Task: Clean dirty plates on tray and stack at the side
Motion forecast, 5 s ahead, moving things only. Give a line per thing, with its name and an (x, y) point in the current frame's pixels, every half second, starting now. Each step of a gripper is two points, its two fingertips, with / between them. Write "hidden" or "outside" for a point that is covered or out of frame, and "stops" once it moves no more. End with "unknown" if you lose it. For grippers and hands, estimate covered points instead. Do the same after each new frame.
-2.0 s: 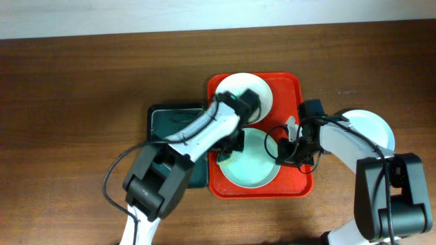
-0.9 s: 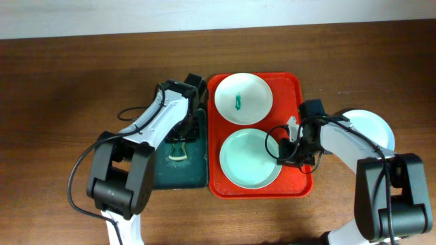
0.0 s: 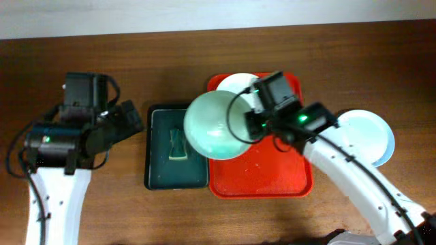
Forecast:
pale green plate: (219, 125) (180, 131) (179, 128) (179, 127) (179, 127) (209, 120) (298, 107) (361, 132) (366, 138) stops
robot's left gripper: (95, 135)/(134, 118) (91, 146)/(131, 128) stops
robot's right gripper: (254, 119)/(254, 119) (216, 120)/(216, 120) (215, 121)/(215, 121) (215, 120)/(215, 120) (215, 120)/(215, 120) (239, 117)/(240, 117) (324, 118)/(324, 118) (395, 162)/(395, 163) (353, 130)/(360, 139) (275, 96)/(290, 96) (271, 106)/(271, 106)

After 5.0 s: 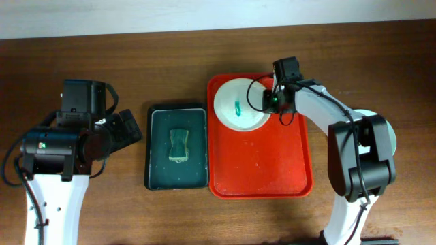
green and yellow sponge: (178, 146) (178, 146) (178, 146) (178, 146) (178, 146) (178, 147) (177, 149) (175, 154) (172, 155) (173, 149) (174, 143)
white plate: (242, 104) (252, 139) (249, 154) stops
robot's left gripper: (91, 147)/(131, 128) (91, 147)/(131, 128) (91, 147)/(131, 128) (103, 141)/(141, 125) (156, 139)/(172, 137) (178, 154)/(178, 154) (170, 140)/(186, 140) (169, 147)/(180, 148) (171, 164)/(177, 164) (166, 154)/(182, 153) (173, 159)/(173, 159)
robot's right gripper: (271, 106)/(271, 106) (286, 138)/(286, 138) (276, 164)/(282, 166) (287, 159)/(297, 159) (287, 163)/(296, 163) stops

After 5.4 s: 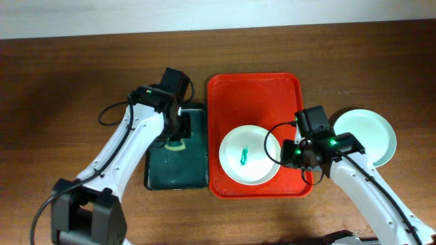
green and yellow sponge: (176, 138) (197, 134) (230, 144) (240, 153) (225, 154) (235, 161) (237, 166) (215, 160) (193, 153) (175, 148) (175, 148)
robot's left gripper: (177, 136)/(177, 136) (193, 134)/(193, 134) (240, 138)/(240, 138) (252, 158)/(252, 158) (224, 153)/(224, 153) (261, 165)/(261, 165) (231, 164)/(231, 164) (212, 146)/(212, 146) (188, 127)/(188, 127) (167, 151)/(184, 150) (151, 139)/(188, 134)
robot's right gripper: (282, 156)/(291, 158) (279, 158)/(287, 159) (278, 157)/(278, 157) (278, 158)/(278, 158) (275, 159)/(276, 160) (277, 160)/(278, 160) (275, 160)/(276, 160) (275, 160)/(275, 160) (276, 161)/(276, 161) (275, 160)/(278, 161) (284, 157)/(284, 157)

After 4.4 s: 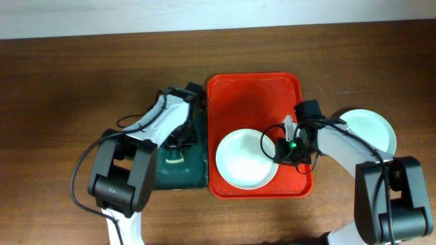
white plate: (247, 159) (246, 150) (235, 140) (189, 128) (176, 123) (176, 123) (191, 119) (265, 103) (338, 114) (365, 131) (364, 137)
robot's left gripper: (171, 150)/(179, 150) (156, 138)/(191, 133) (116, 151)/(156, 140) (92, 169)/(135, 152) stops
robot's right gripper: (276, 161)/(276, 161) (280, 161)/(280, 161) (267, 132)/(267, 132) (222, 118)/(223, 118) (213, 117)/(214, 117) (210, 120)/(210, 120) (210, 120)/(210, 120) (259, 109)/(260, 109) (391, 139)/(392, 139) (380, 146)/(389, 162) (305, 157)/(338, 148)

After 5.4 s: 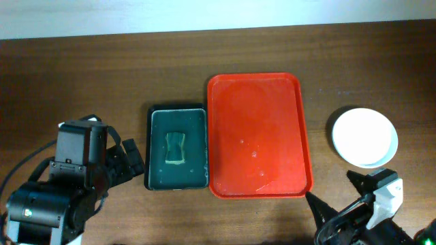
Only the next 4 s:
robot's left gripper: (93, 168)/(135, 152) (93, 168)/(135, 152) (93, 168)/(135, 152) (93, 168)/(135, 152) (83, 133)/(126, 119) (104, 153)/(144, 151) (117, 157)/(152, 156) stops
robot's right gripper: (306, 192)/(344, 172) (289, 174)/(322, 151) (281, 162)/(311, 142) stops

